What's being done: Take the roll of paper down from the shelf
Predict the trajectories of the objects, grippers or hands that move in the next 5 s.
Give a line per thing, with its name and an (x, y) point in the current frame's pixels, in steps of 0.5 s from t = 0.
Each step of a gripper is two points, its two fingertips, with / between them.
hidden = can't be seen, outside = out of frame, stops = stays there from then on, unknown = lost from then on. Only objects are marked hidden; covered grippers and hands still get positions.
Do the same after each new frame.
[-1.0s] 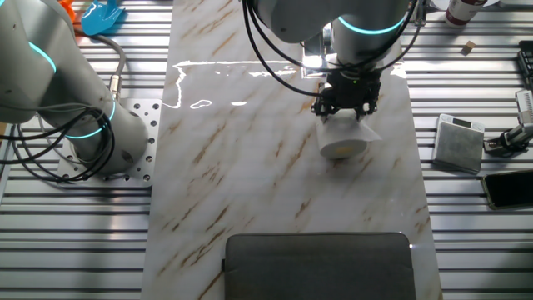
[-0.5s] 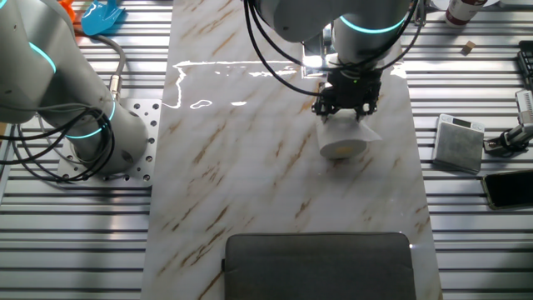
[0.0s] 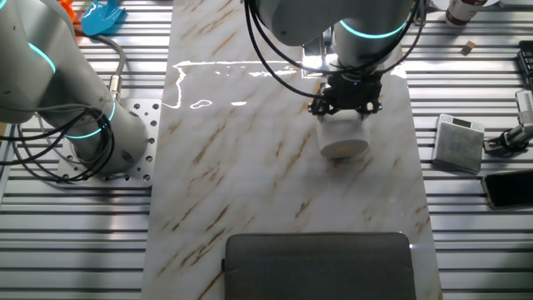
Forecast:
gripper: (326, 119)/(357, 118) (321, 114)/(366, 114) (321, 101)/(367, 102) (317, 84)/(355, 87) (326, 85)/(344, 87) (334, 86)/(335, 86) (334, 86)/(334, 86) (334, 87)/(334, 87) (340, 100)/(340, 100) (356, 127)/(356, 127) (367, 152)/(367, 152)

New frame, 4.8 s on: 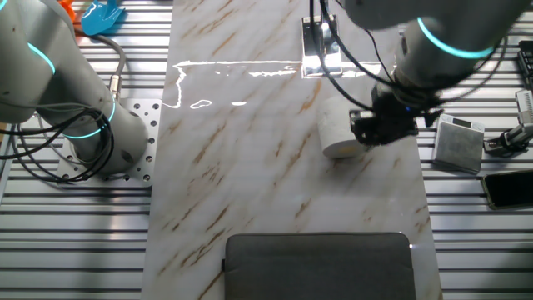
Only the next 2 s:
gripper: (367, 151)/(367, 151) (365, 152)/(365, 152) (366, 153)/(366, 153) (376, 170)/(376, 170) (374, 183)/(374, 183)

